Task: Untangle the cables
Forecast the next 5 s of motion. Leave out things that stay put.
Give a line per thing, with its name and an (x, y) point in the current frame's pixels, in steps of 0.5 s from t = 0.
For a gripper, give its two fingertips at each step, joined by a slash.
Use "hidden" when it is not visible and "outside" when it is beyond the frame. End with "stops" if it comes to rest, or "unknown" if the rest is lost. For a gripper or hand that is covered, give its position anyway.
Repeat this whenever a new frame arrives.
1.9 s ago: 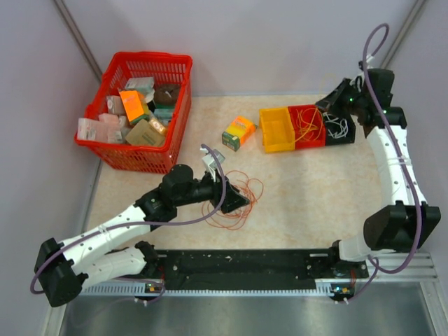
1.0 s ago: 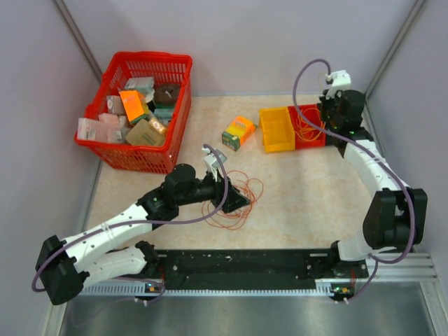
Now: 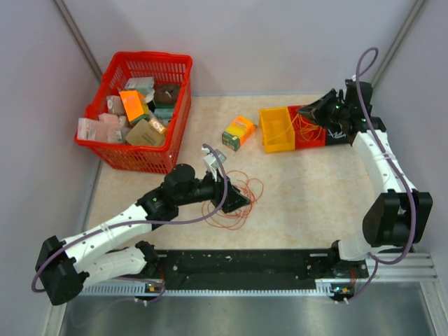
robot's left gripper: (240, 191)/(250, 201) (239, 190)/(248, 200) (250, 171)/(262, 181) (271, 123)/(287, 124) (272, 142)/(284, 130) (281, 163)/(293, 160) (272, 168)/(281, 173) (284, 173)/(288, 176) (275, 176)/(275, 176) (253, 184)/(253, 184) (254, 185)/(254, 185)
robot's right gripper: (298, 111)/(298, 111) (289, 121)/(289, 121) (305, 119)/(305, 120) (305, 116)/(305, 116) (303, 118)/(303, 118) (300, 124)/(300, 124) (287, 149)/(287, 149) (279, 162)/(279, 162) (278, 161)/(286, 163) (277, 155)/(285, 150) (254, 169)/(256, 161)

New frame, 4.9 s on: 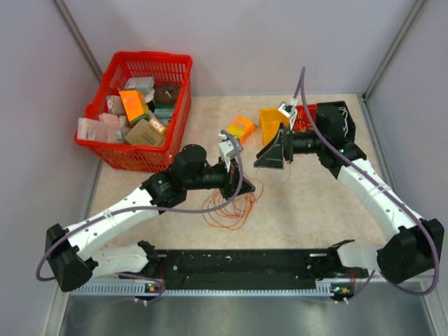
robot's left gripper: (254, 188)/(254, 188) (251, 171)/(251, 171) (242, 154)/(242, 154) (235, 148)/(235, 148) (220, 154)/(237, 150) (222, 168)/(236, 170) (226, 168)/(239, 172) (225, 169)/(238, 172) (227, 170)/(239, 174) (231, 173)/(244, 178) (232, 182)/(246, 187)
robot's right gripper: (254, 163)/(257, 156) (243, 179)/(247, 167) (234, 179)/(249, 171) (243, 168)/(252, 165) (264, 153)/(264, 153) (319, 109)/(319, 109) (313, 108)/(313, 108) (305, 119)/(305, 119) (303, 131)/(308, 131) (300, 128)/(315, 129) (301, 119)/(318, 120)

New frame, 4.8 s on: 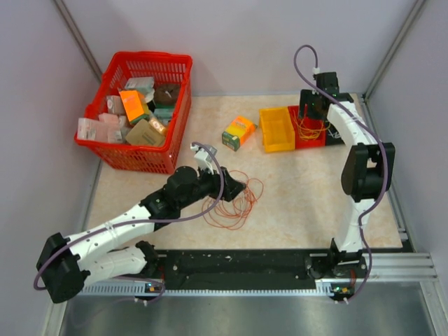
white cable: (238, 200) (238, 200) (238, 200) (238, 200) (238, 200) (238, 197) (231, 169) (221, 142) (218, 134) (214, 129) (225, 112)
robot's left gripper: (231, 180)/(245, 185) (233, 184)/(246, 188) (229, 186)/(244, 188) (239, 187)/(246, 187) (238, 187)/(247, 185) (243, 181)/(243, 181) (236, 154)/(236, 154) (211, 123)/(211, 123) (222, 120)/(222, 120) (213, 116)/(213, 116) (207, 117)/(207, 117)
robot's right gripper: (301, 117)/(318, 119) (300, 123)/(315, 125) (278, 146)/(290, 149) (258, 189)/(262, 189) (258, 188)/(262, 188) (254, 189)/(258, 190) (245, 194)/(247, 195) (247, 185)/(256, 186) (236, 186)/(245, 171) (218, 181)/(223, 172) (232, 141)/(232, 140)

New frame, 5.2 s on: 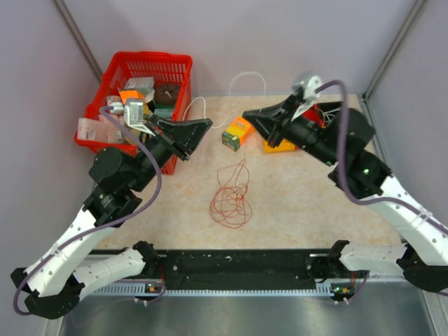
orange cable: (232, 198) (243, 194) (249, 200) (248, 200) (248, 200) (247, 202) (245, 207) stops
white cable: (230, 105) (248, 126) (254, 146) (261, 140) (273, 123) (293, 114) (299, 123) (293, 124) (292, 126) (291, 126) (295, 124)
robot's left gripper: (210, 119)/(210, 119) (221, 130)/(221, 130) (232, 153)/(239, 158) (248, 175)/(258, 191) (252, 182)/(252, 182) (232, 198)/(232, 198) (230, 196)/(232, 196) (235, 173)/(253, 186) (265, 177)/(275, 187) (277, 162)/(289, 174) (270, 178)/(278, 183)
robot's right gripper: (243, 113)/(244, 113) (244, 109)/(244, 108) (248, 134)/(248, 133) (257, 120)/(257, 120) (259, 112)/(259, 112) (310, 77)/(310, 77) (284, 80)/(284, 80) (286, 88)/(286, 88) (285, 85)/(285, 85) (286, 84)/(286, 84) (295, 80)/(295, 80)

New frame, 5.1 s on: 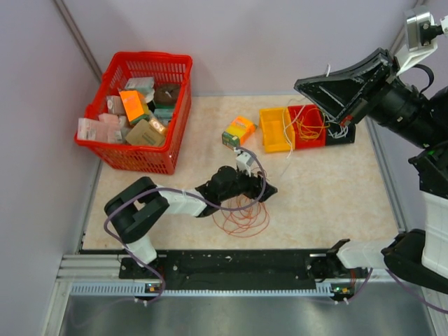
white cable: (296, 123) (301, 122) (318, 119) (366, 120) (342, 117) (339, 116) (338, 116) (342, 114) (343, 114) (340, 120) (338, 121)
robot's left gripper: (263, 181)/(276, 188) (272, 171)/(283, 177) (252, 182)/(252, 182) (241, 197)/(241, 197) (245, 204)/(245, 204) stops
robot's right gripper: (297, 81)/(297, 81) (301, 84)/(301, 84) (335, 64)/(336, 64) (376, 56)/(377, 56) (363, 63)/(363, 63) (359, 56)/(360, 56) (351, 63)/(351, 63) (354, 43)/(355, 43) (360, 42)/(360, 42) (339, 80)/(340, 80) (331, 97)/(332, 97)

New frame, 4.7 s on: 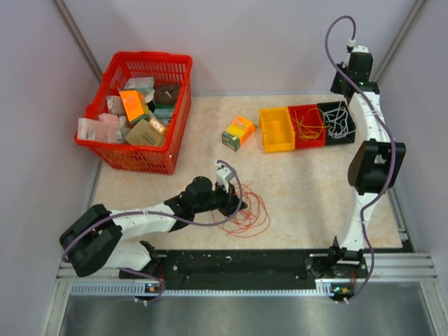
robot's right gripper: (335, 87)/(335, 87) (330, 98)/(330, 98) (335, 77)/(335, 78) (337, 83)/(337, 83) (344, 96)/(344, 96) (325, 101)/(325, 101) (327, 118)/(328, 118) (327, 119)/(333, 121) (327, 106)/(340, 111) (328, 125)/(338, 135) (335, 118)/(337, 127)

